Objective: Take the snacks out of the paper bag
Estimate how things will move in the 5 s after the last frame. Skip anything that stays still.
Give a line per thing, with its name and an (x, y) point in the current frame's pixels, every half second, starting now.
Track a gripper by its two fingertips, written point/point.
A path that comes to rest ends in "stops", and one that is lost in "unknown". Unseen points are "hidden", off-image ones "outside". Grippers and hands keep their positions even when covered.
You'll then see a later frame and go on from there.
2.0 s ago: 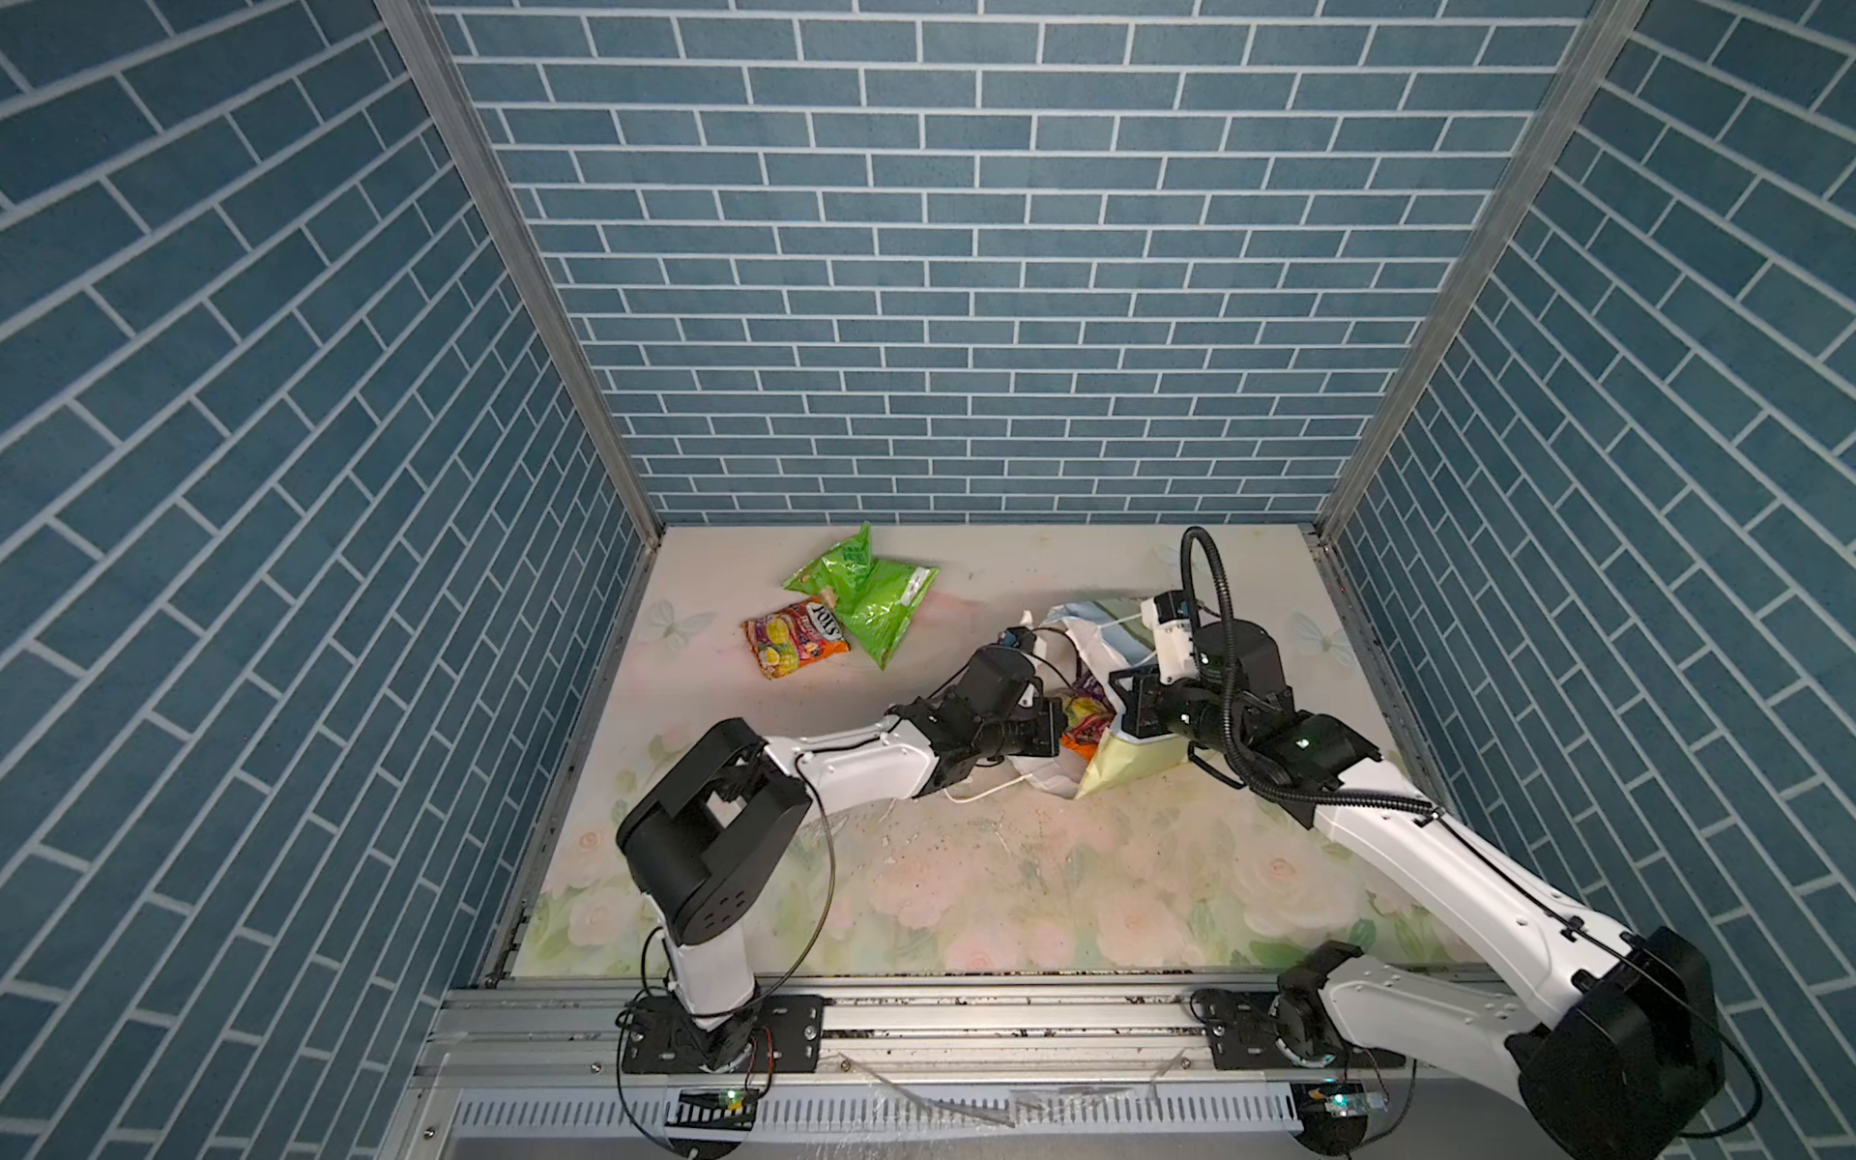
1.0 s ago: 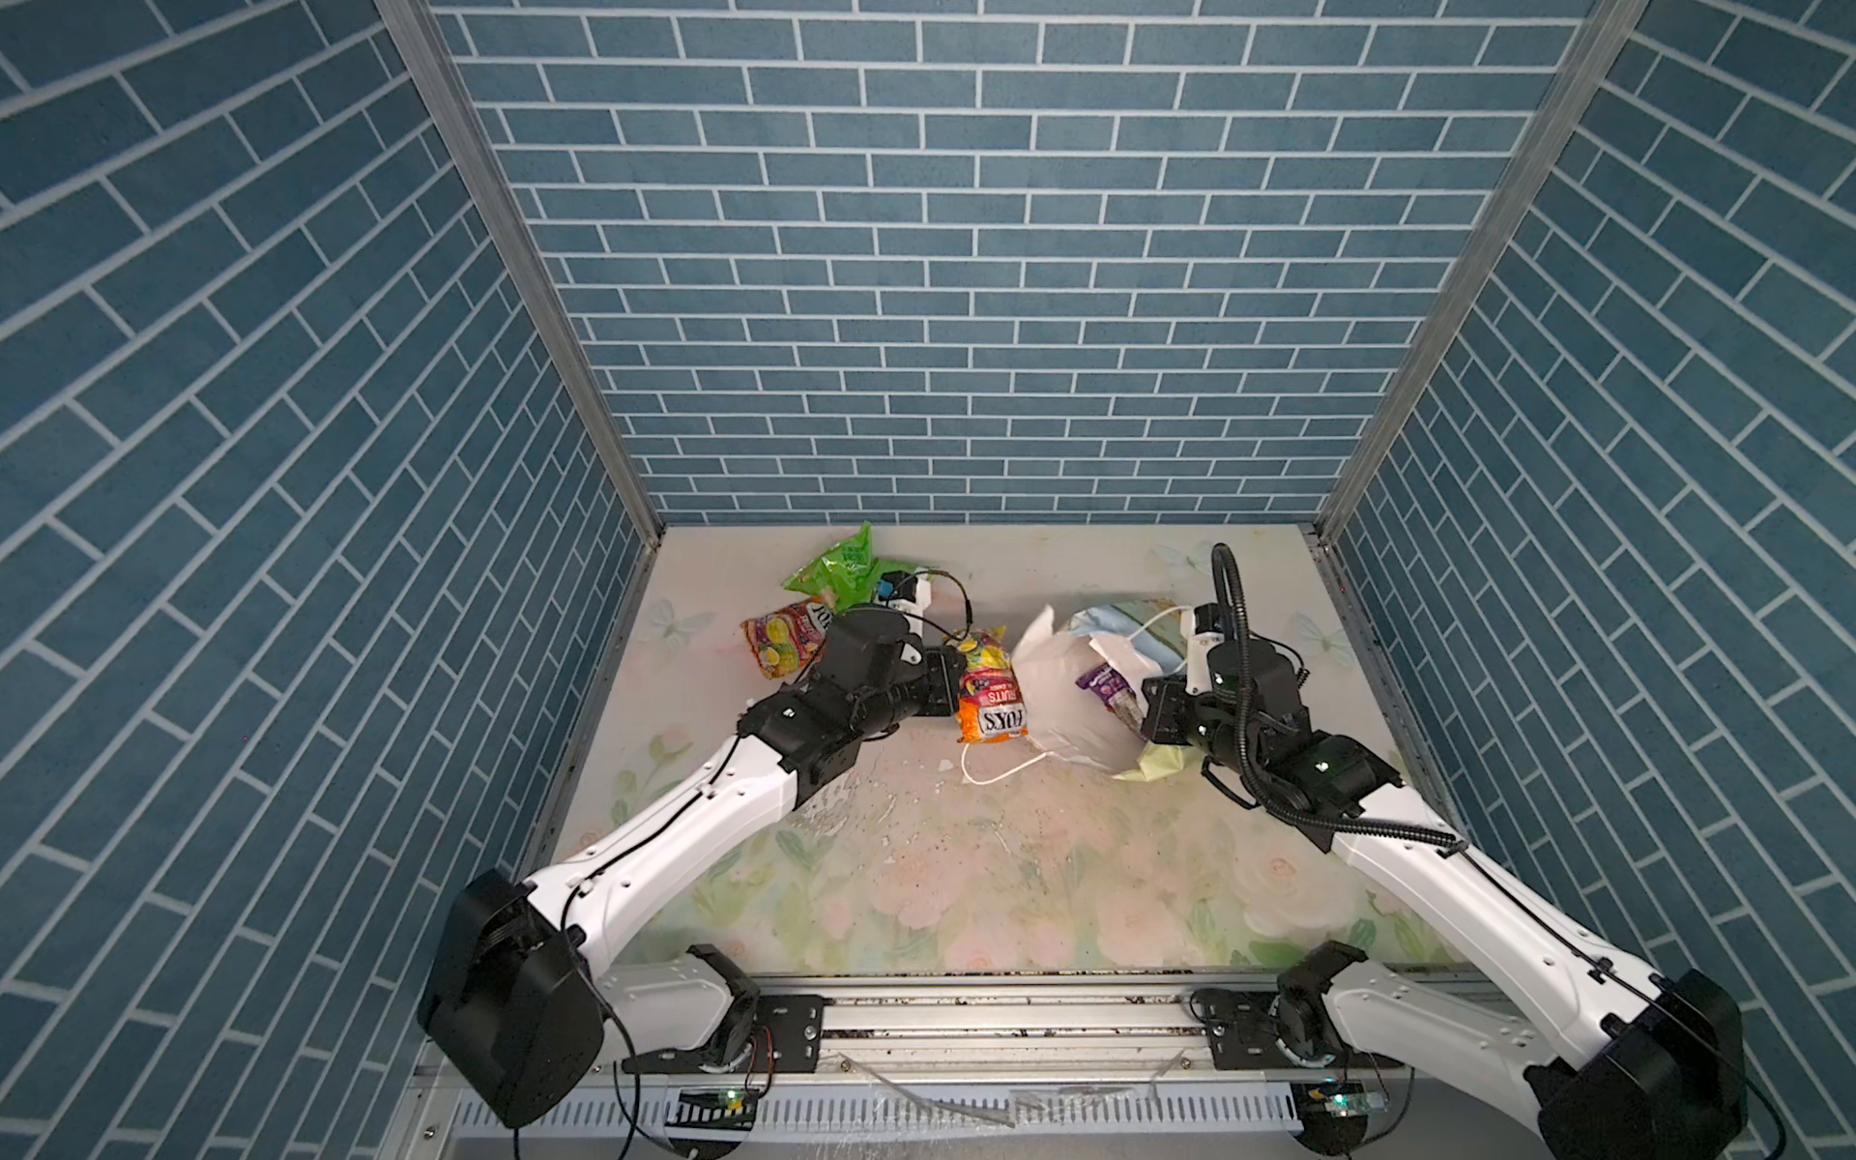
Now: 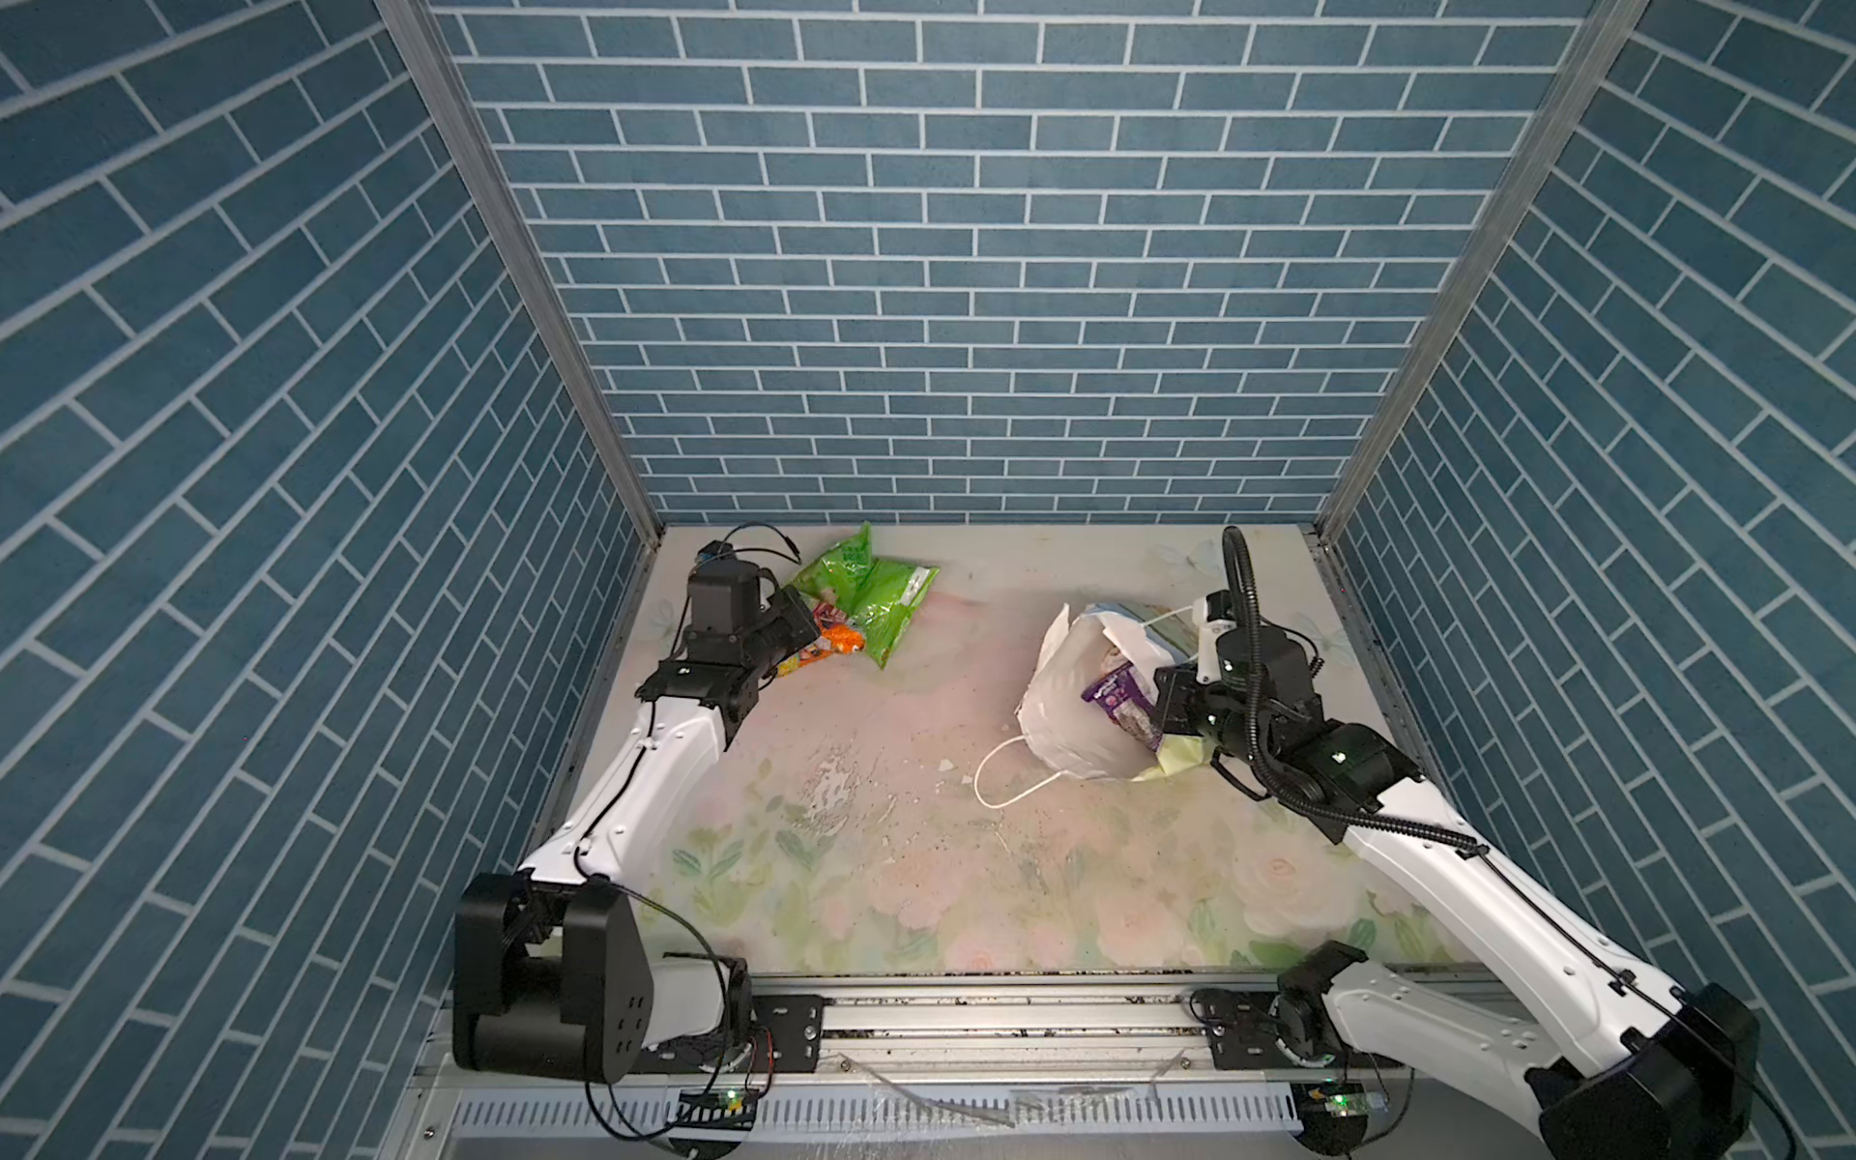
orange snack packet: (821, 641) (817, 657) (815, 665) (838, 674) (855, 683) stops
left gripper: (812, 621)/(818, 632) (817, 617)/(829, 638) (819, 597)/(835, 627) (824, 559)/(847, 591) (850, 544)/(868, 579) (901, 563)/(898, 605) (928, 602)/(912, 651) (988, 675)/(963, 727) (1052, 720)/(1018, 773) (1082, 737)/(1045, 788) (1106, 747)/(1071, 795)

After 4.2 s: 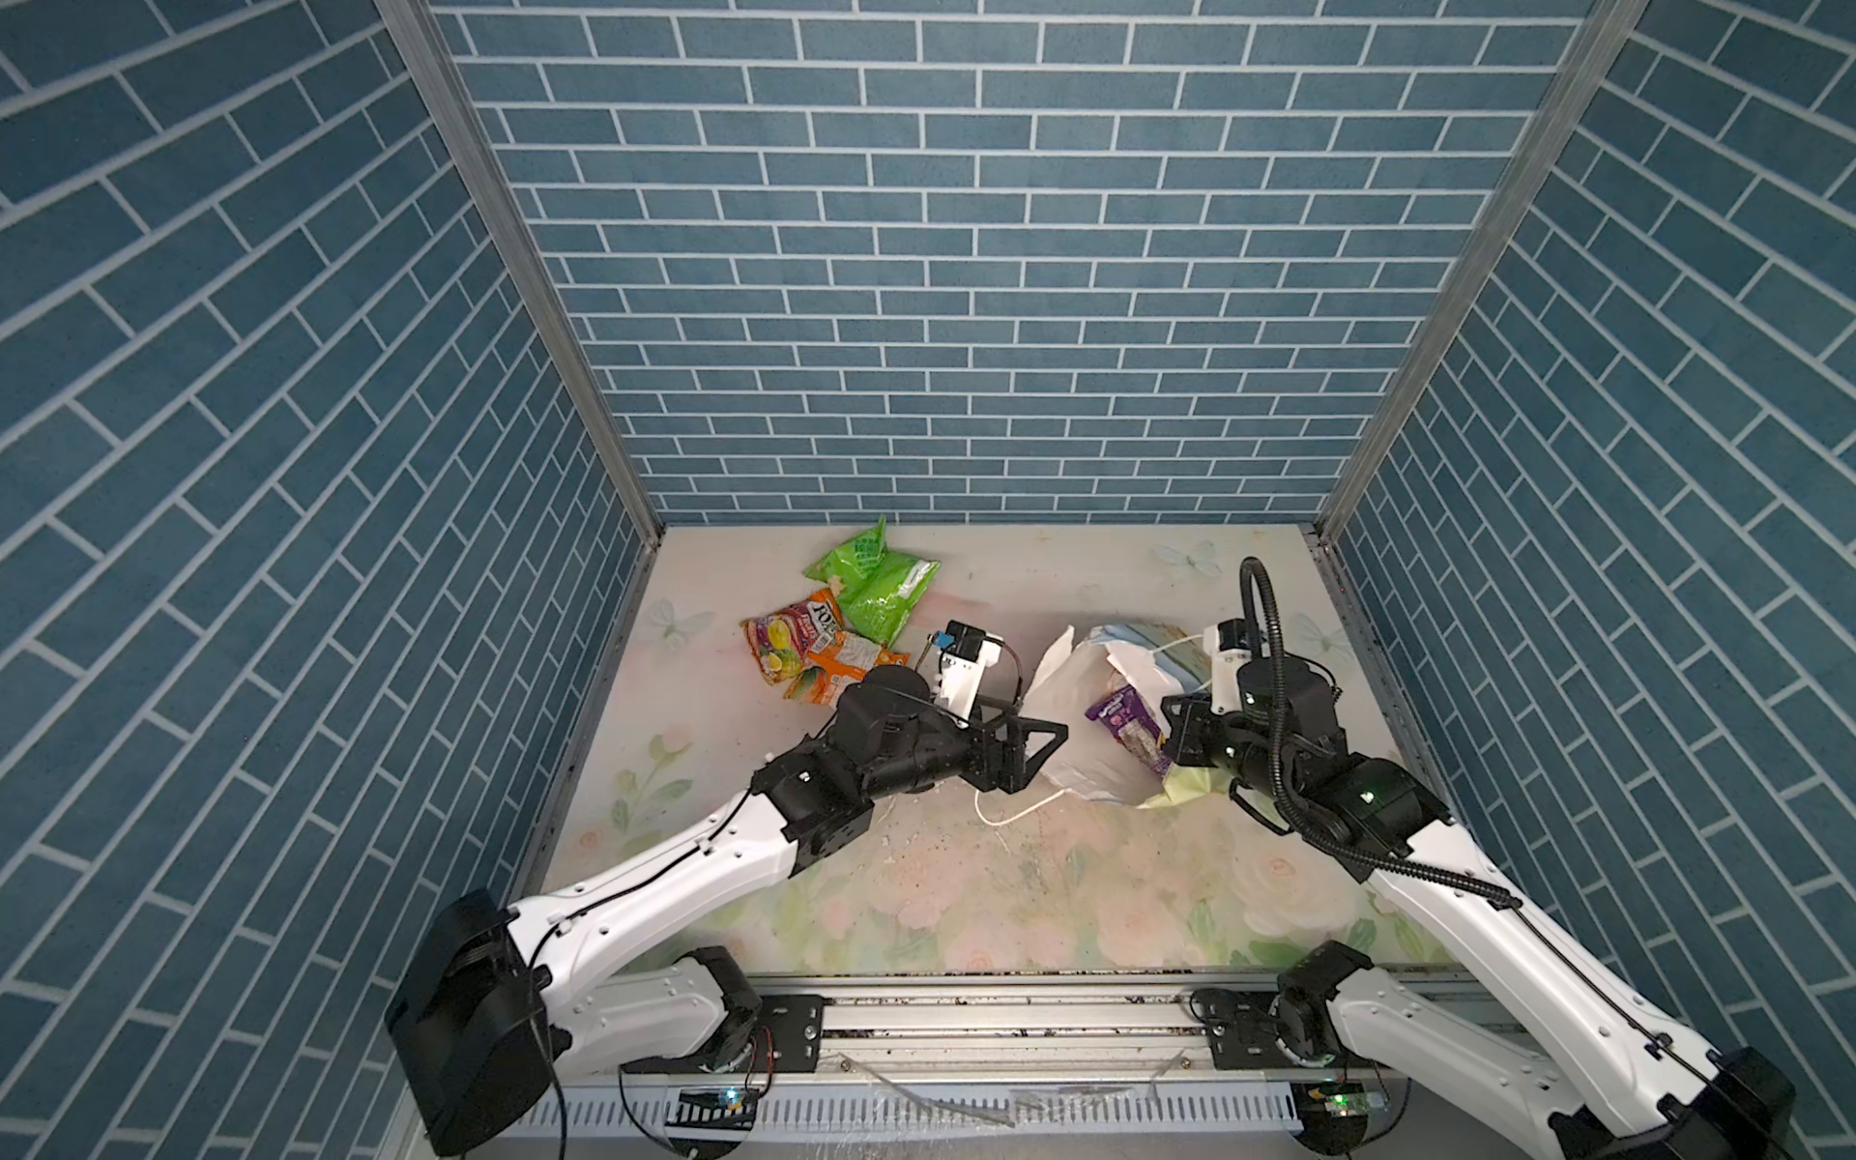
white paper bag: (1119, 716) (1121, 719) (1122, 721) (1123, 722) (1127, 720) (1132, 715) (1135, 713) (1138, 713) (1143, 715) (1151, 722) (1159, 732)
left gripper: (1067, 731)/(1030, 783) (1092, 741)/(1055, 791) (1116, 751)/(1081, 799) (1139, 751)/(1105, 796) (1151, 731)/(1129, 775) (1155, 713)/(1145, 759) (1161, 714)/(1150, 757) (1164, 716)/(1153, 757) (1169, 722)/(1159, 759) (1164, 727)/(1155, 763) (1150, 731)/(1142, 768)

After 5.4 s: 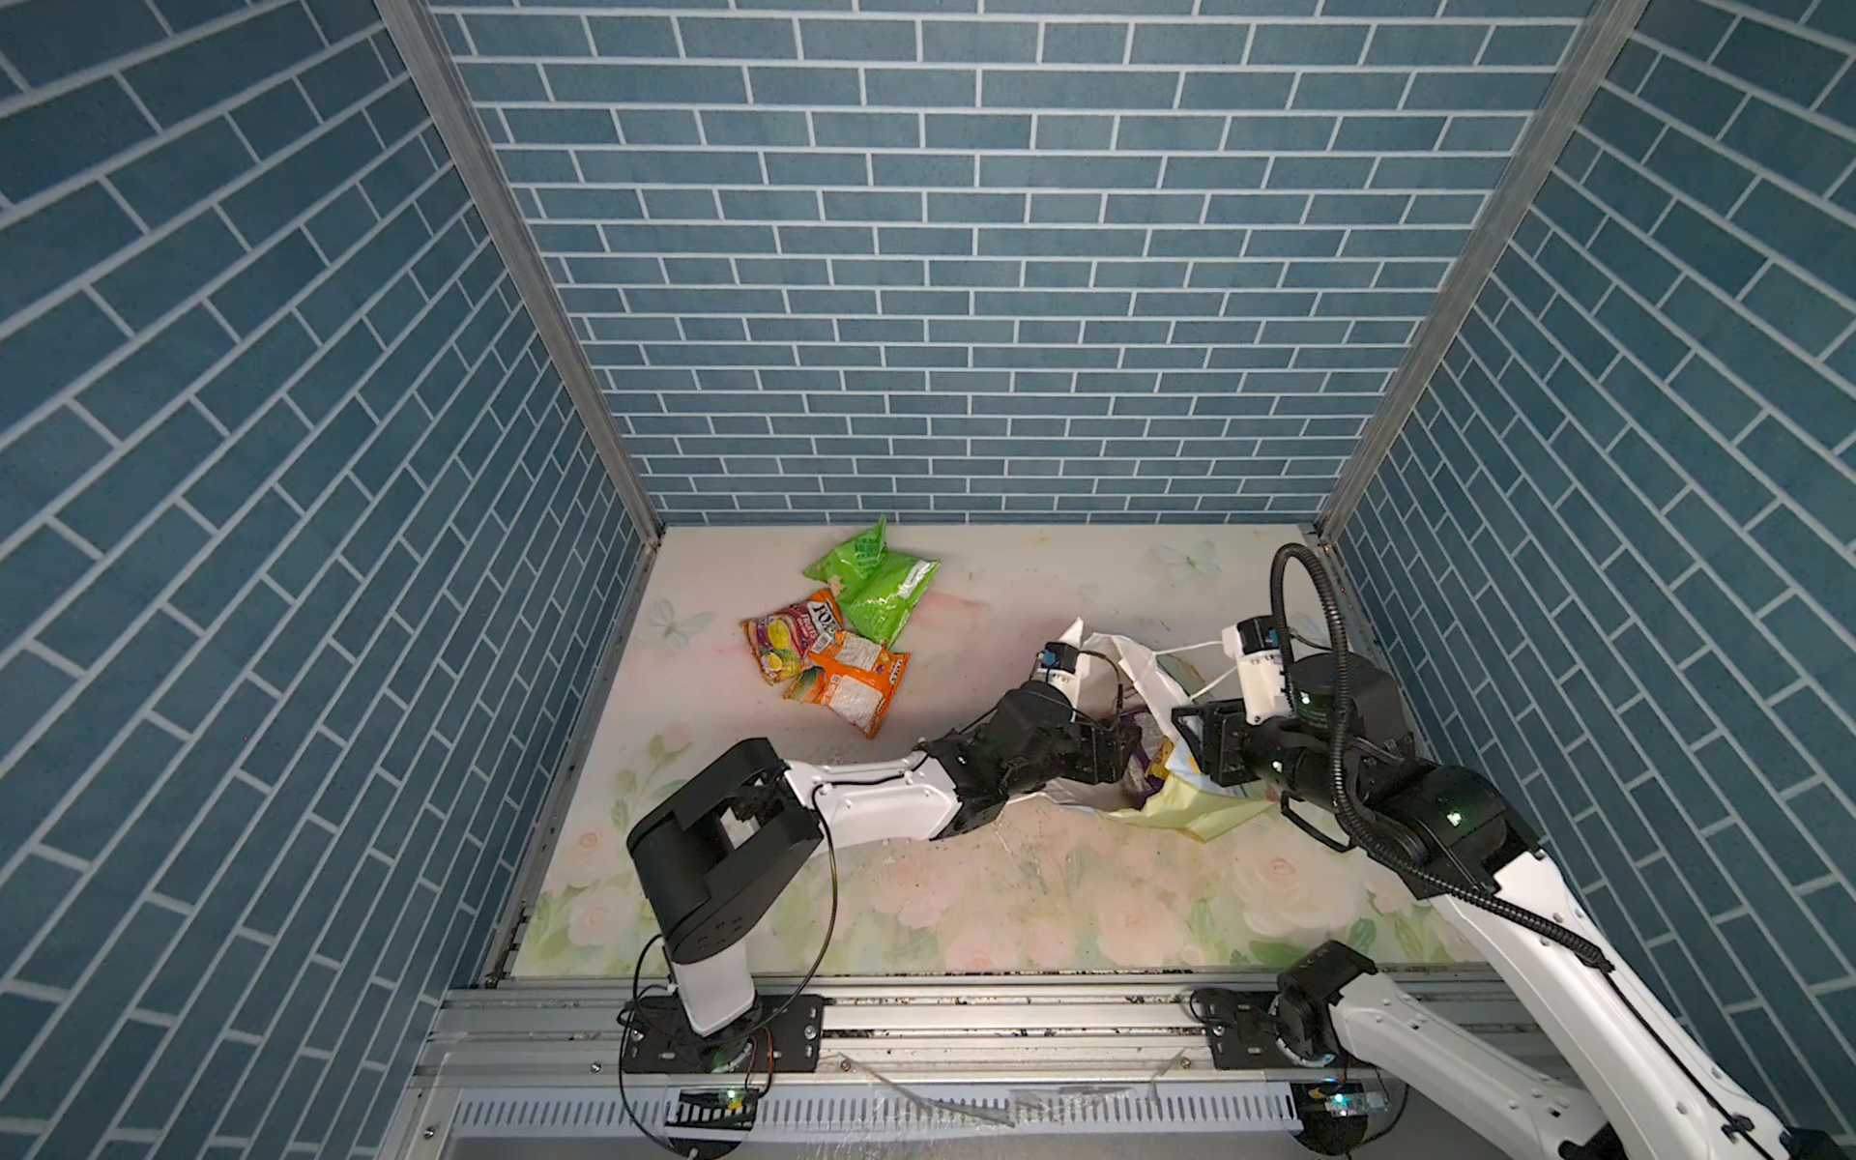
white paper bag: (1166, 739) (1172, 742) (1177, 731) (1174, 722) (1172, 716) (1172, 713) (1174, 683) (1176, 652) (1174, 629) (1144, 655) (1114, 680)
yellow snack packet: (1177, 763) (1183, 760) (1186, 751) (1198, 745) (1206, 745) (1209, 742) (1206, 695) (1203, 647) (1203, 606) hidden hidden
purple snack packet: (1140, 760) (1143, 757) (1146, 751) (1146, 739) (1146, 734) (1146, 731) (1144, 697) (1143, 663) (1143, 632) hidden hidden
left gripper: (1140, 734)/(1131, 771) (1146, 734)/(1134, 771) (1166, 710)/(1154, 751) (1172, 673)/(1151, 716) (1125, 626)/(1099, 676) (1108, 623)/(1079, 673) (1099, 619)/(1070, 667) (1091, 615)/(1062, 662) (1081, 619)/(1052, 665) (1062, 652)/(1034, 699) (1044, 685)/(1017, 733)
right gripper: (1174, 710)/(1180, 725) (1189, 699)/(1195, 713) (1186, 696)/(1189, 710) (1201, 693)/(1203, 708) (1201, 679)/(1203, 693) (1192, 664)/(1195, 679) (1195, 615)/(1198, 630) (1198, 567)/(1201, 581) (1193, 536)/(1196, 551) (1141, 593)/(1145, 608) (1090, 650)/(1095, 665)

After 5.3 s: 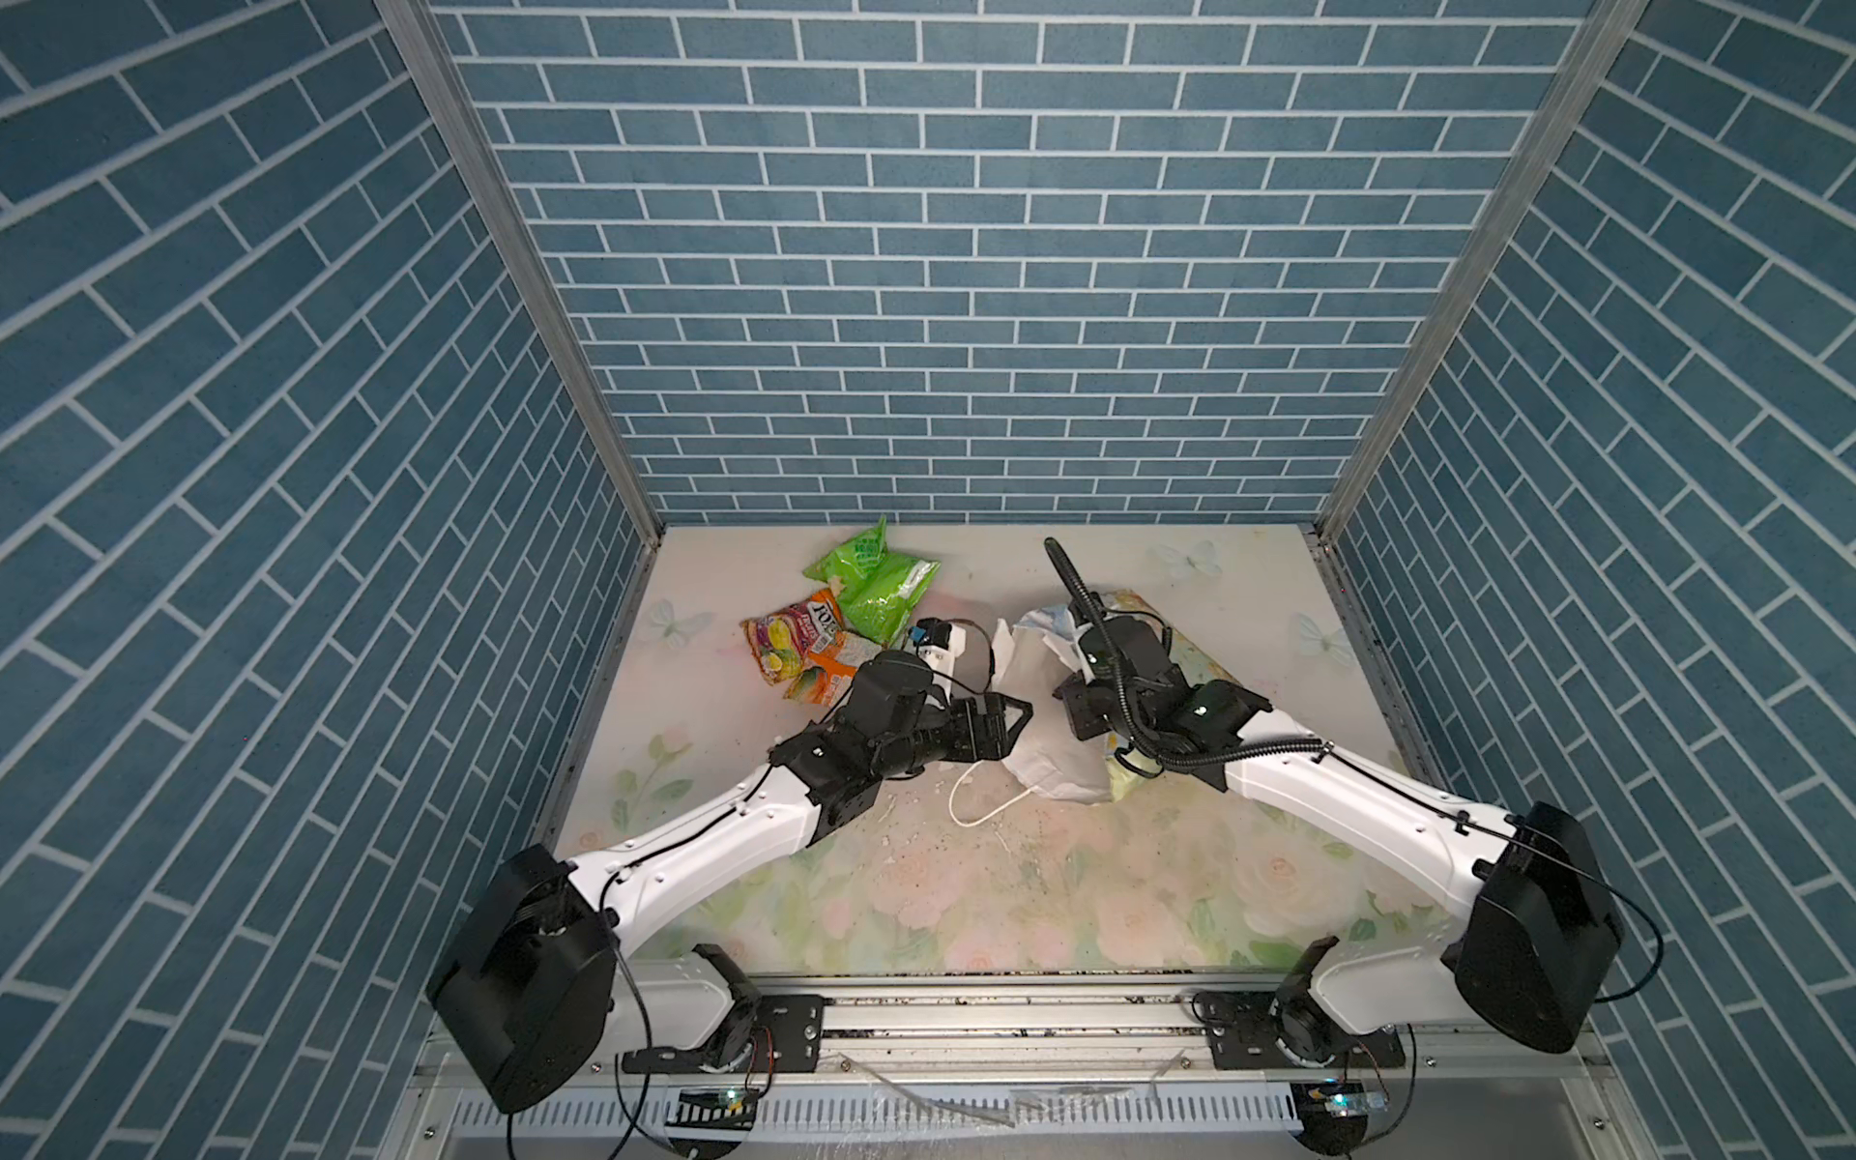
left gripper: (1032, 705)/(1006, 754) (1047, 716)/(1018, 766) (1064, 705)/(1035, 751) (1069, 700)/(1045, 746) (1079, 697)/(1056, 741) (1093, 708)/(1072, 751) (1103, 724)/(1077, 768) (1113, 739)/(1081, 784) (1125, 748)/(1093, 792) (1130, 732)/(1109, 776) (1136, 717)/(1124, 761)
right gripper: (1058, 684)/(1064, 699) (1064, 684)/(1067, 699) (1073, 679)/(1076, 693) (1073, 679)/(1076, 693) (1082, 676)/(1085, 691) (1094, 678)/(1097, 693) stops

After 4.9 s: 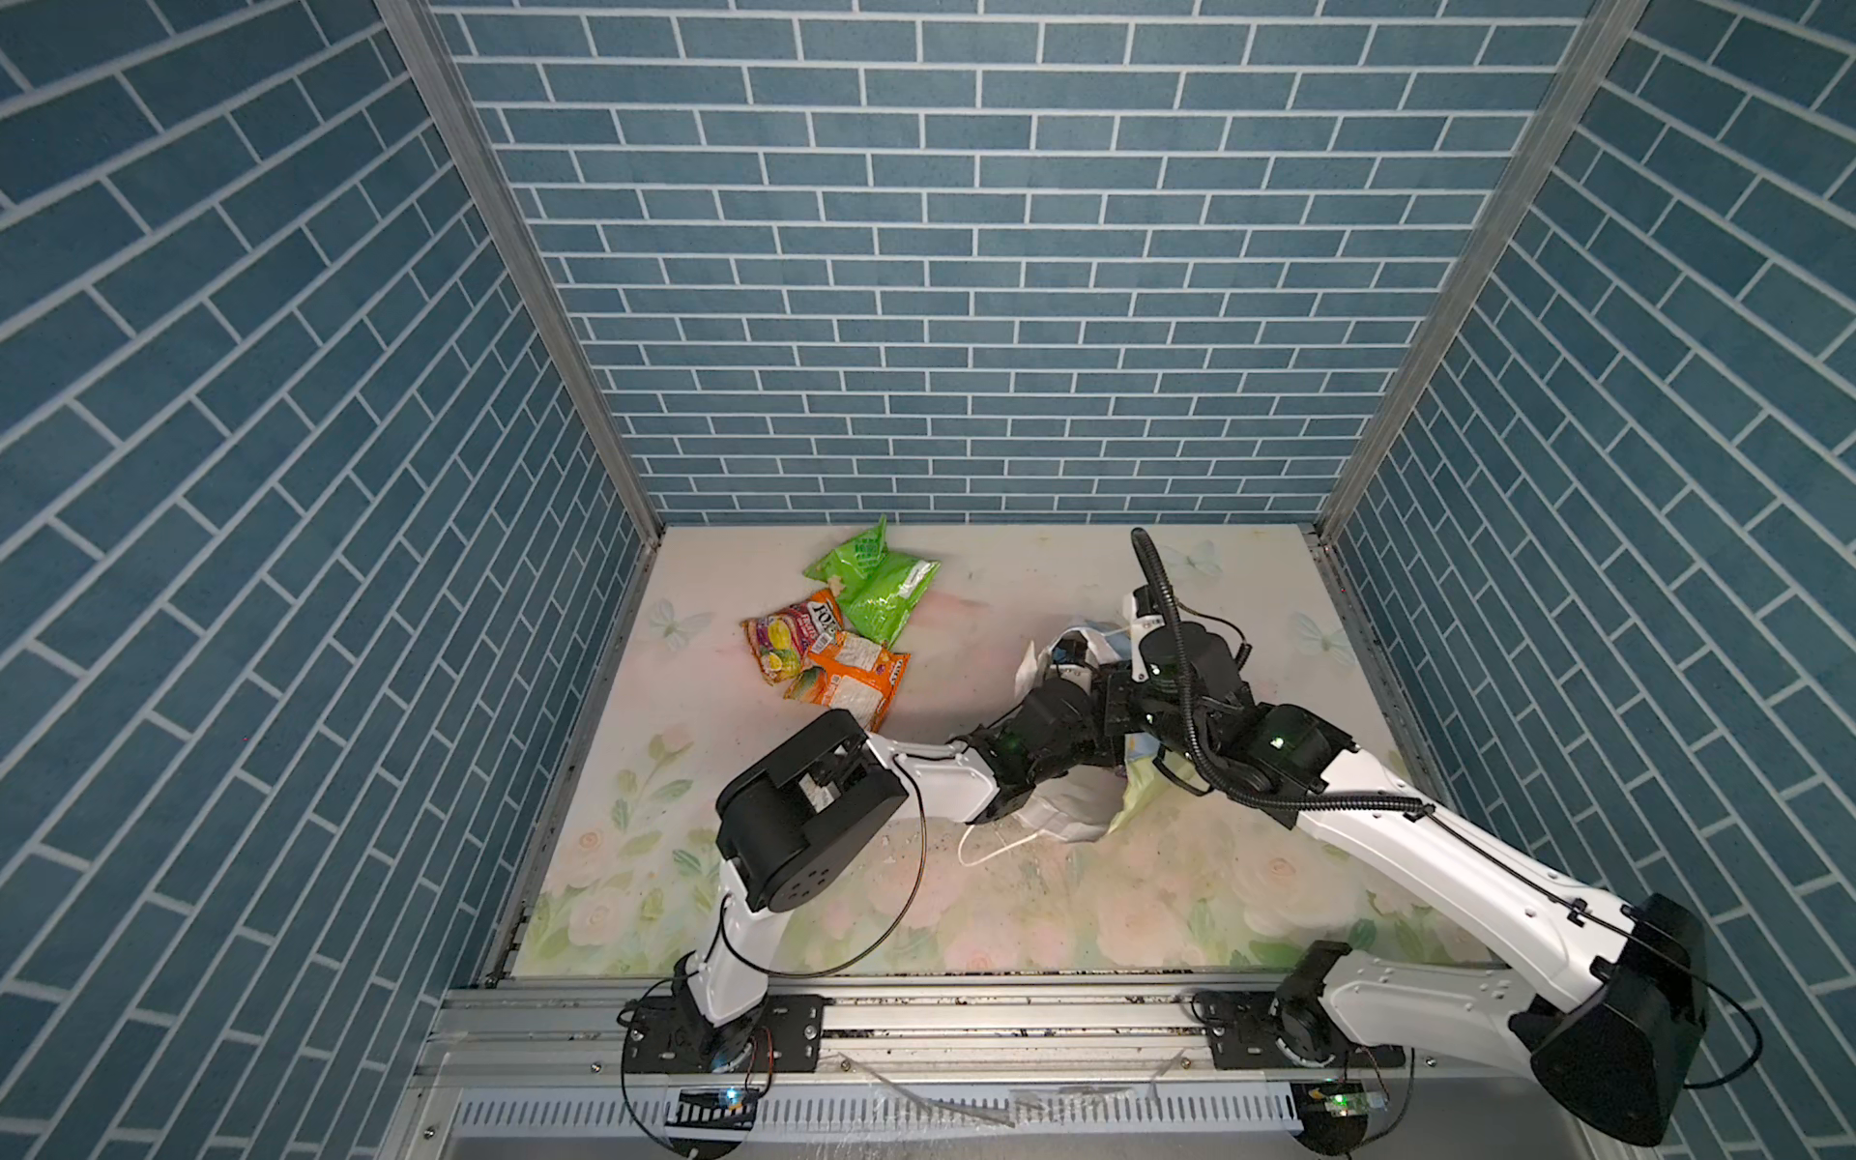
white paper bag: (1108, 725) (1108, 722) (1108, 721) (1108, 716) (1107, 712) (1104, 706) (1101, 696) stops
yellow snack packet: hidden hidden hidden hidden (1100, 675) (1091, 663) (1082, 650) (1069, 643) (1055, 631) (1050, 623) (1032, 608)
purple snack packet: hidden hidden hidden (1114, 745) (1112, 744) (1111, 739) (1106, 731) (1094, 724) (1092, 716) stops
left gripper: (1134, 719)/(1122, 763) (1142, 710)/(1130, 753) (1137, 704)/(1127, 744) (1135, 698)/(1135, 718) (1117, 694)/(1117, 708) (1104, 684)/(1104, 699) (1092, 671)/(1091, 686) (1067, 659)/(1064, 674) (1050, 644)/(1047, 659) (1047, 632)/(1044, 647) (1030, 617)/(1027, 632)
right gripper: (1105, 676)/(1108, 690) (1114, 679)/(1117, 693) (1114, 679)/(1117, 693) (1117, 679)/(1119, 693) (1115, 677)/(1118, 692) (1116, 673)/(1119, 688) (1121, 670)/(1124, 684) (1124, 670)/(1127, 684) (1133, 670)/(1136, 684) (1142, 670)/(1144, 684) (1150, 670)/(1152, 685)

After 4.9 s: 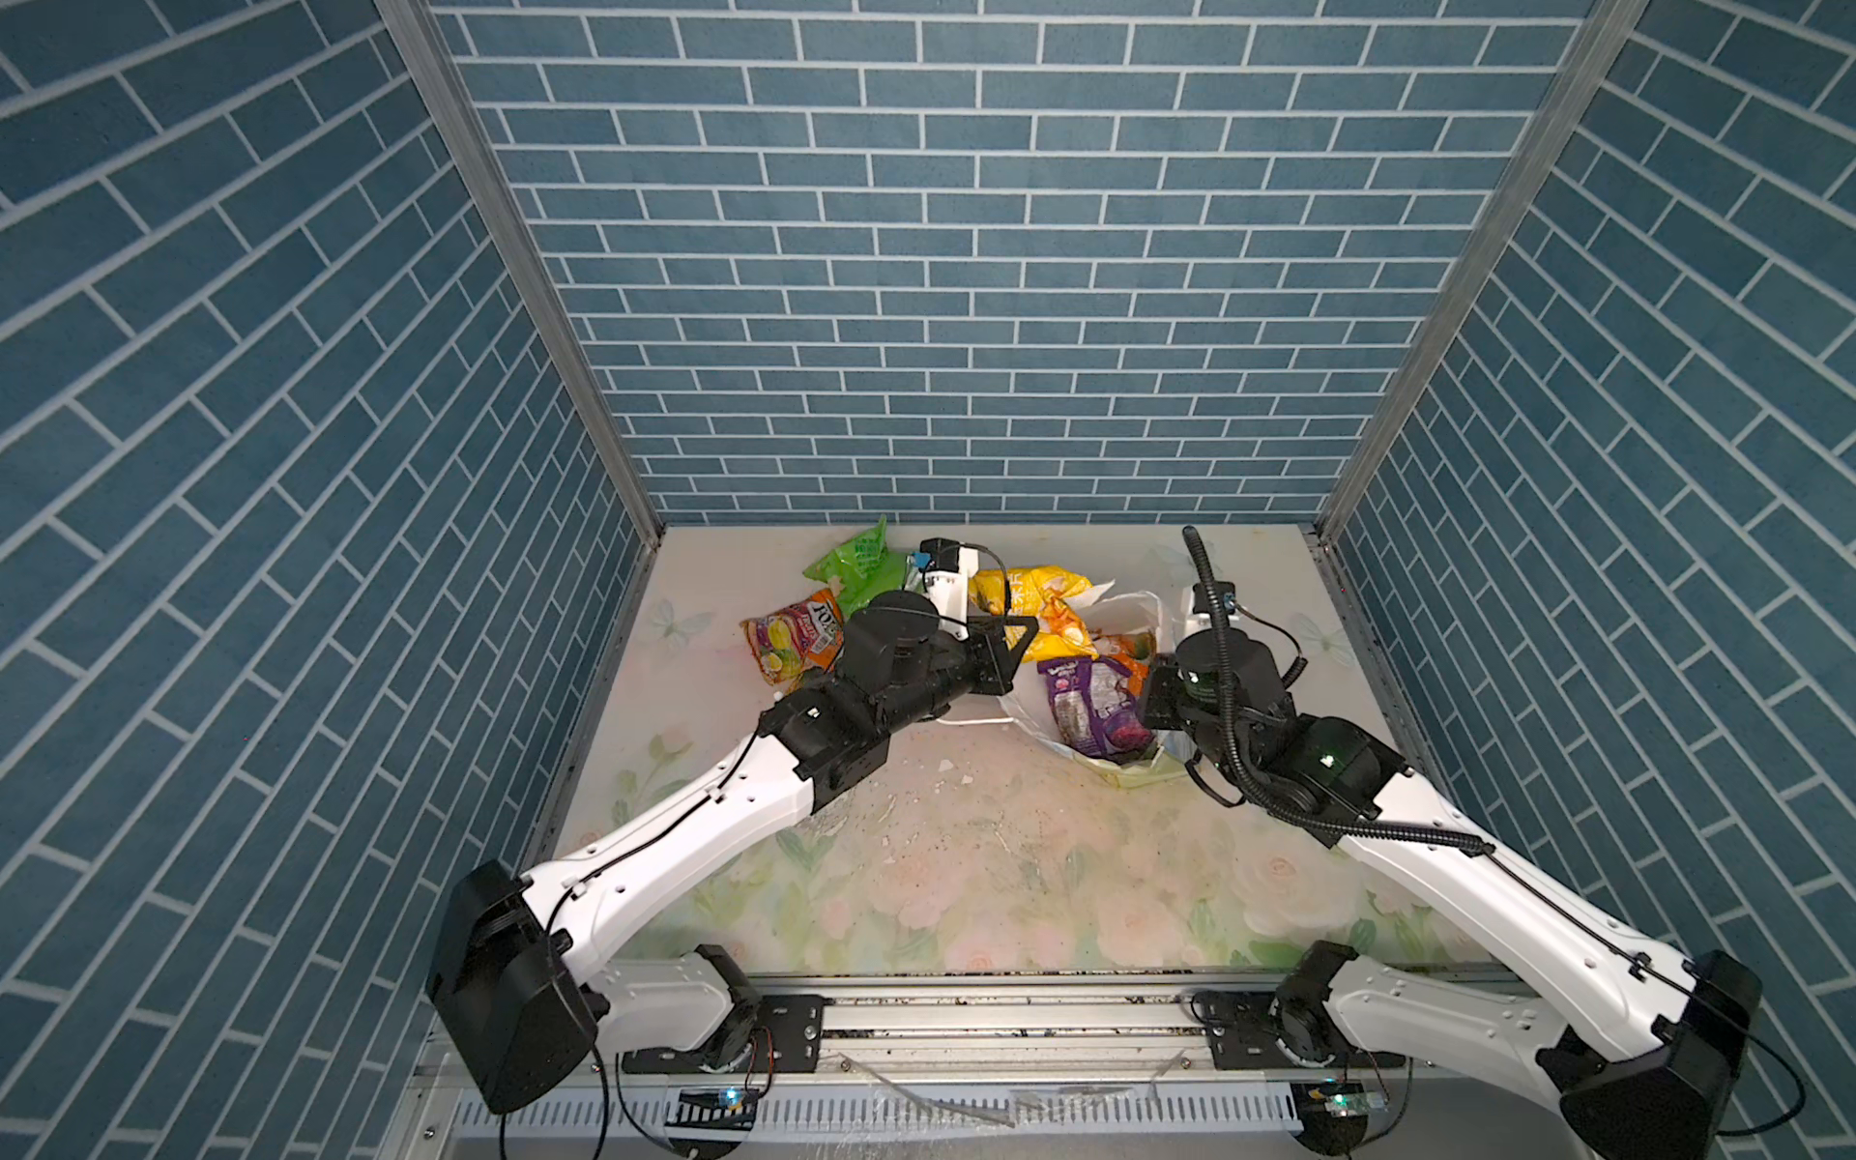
yellow snack packet: (1038, 612) (1006, 592) (925, 557) (789, 618) (743, 717) (736, 744) (739, 748) (739, 748) (738, 747) stops
purple snack packet: (1093, 708) (1096, 705) (1096, 705) (1096, 710) (1094, 723) (1093, 726) (1094, 725) (1097, 719) (1099, 740) stops
left gripper: (1035, 621)/(1032, 635) (1009, 603)/(1006, 618) (928, 565)/(925, 580) (783, 626)/(786, 641) (735, 713)/(740, 725) (736, 675)/(750, 708) (770, 623)/(786, 673) (880, 636)/(855, 708) (930, 641)/(897, 709) (985, 657)/(948, 718) (1041, 672)/(998, 727)

